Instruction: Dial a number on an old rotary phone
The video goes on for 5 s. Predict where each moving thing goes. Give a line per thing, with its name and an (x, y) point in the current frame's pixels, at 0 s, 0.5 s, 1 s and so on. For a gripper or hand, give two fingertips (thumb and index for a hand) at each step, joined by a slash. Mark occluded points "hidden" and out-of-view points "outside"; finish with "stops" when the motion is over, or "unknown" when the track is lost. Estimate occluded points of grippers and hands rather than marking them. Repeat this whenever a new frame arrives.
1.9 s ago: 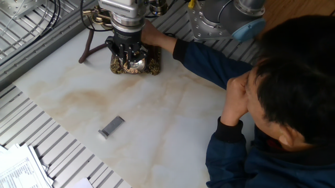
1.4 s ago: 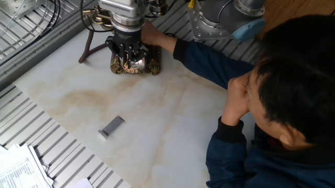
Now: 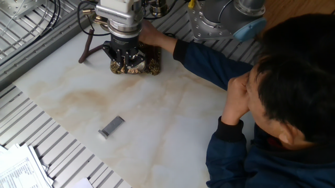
small wooden dialing stick: (123, 69) (123, 69) (124, 69) (124, 68) (124, 68) (124, 68) (125, 67) (127, 68) (128, 69) (129, 70) (129, 72)
hand on the left: (130, 31)/(138, 19) (132, 41)/(137, 29) (134, 53)/(137, 41) (136, 61)/(137, 48) (138, 50)/(140, 40) (138, 33)/(141, 24) (131, 32)/(138, 20) stops
gripper: (125, 70)/(124, 70) (127, 70)/(126, 70) (127, 69)/(126, 69) (126, 69)/(125, 68) (126, 69)/(125, 69) (127, 66)/(127, 66) (128, 66)/(127, 66) (131, 68)/(130, 67) (132, 69)/(131, 69) stops

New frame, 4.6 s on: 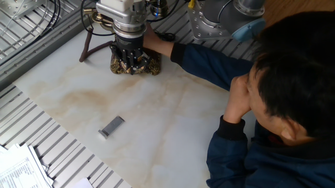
small wooden dialing stick: (129, 70) (129, 72) (130, 74) (129, 77) (125, 80) (124, 83) (122, 77) (116, 72) (107, 72) hidden hidden
hand on the right: (252, 74)/(249, 84) (252, 74)/(249, 84) (244, 72)/(238, 78) (214, 72)/(193, 65) (221, 73)/(199, 64) (223, 72)/(201, 63) (225, 71)/(202, 62) (225, 70)/(202, 62) (226, 70)/(203, 61) (229, 70)/(207, 60) (232, 69)/(210, 58)
gripper: (132, 71)/(131, 71) (132, 72)/(132, 72) (133, 74)/(132, 74) (130, 76)/(129, 76) (124, 78)/(123, 78) (120, 83)/(119, 83) (125, 78)/(125, 78) (119, 72)/(119, 72) (109, 72)/(108, 72) (106, 79)/(100, 76) (113, 83)/(95, 78)

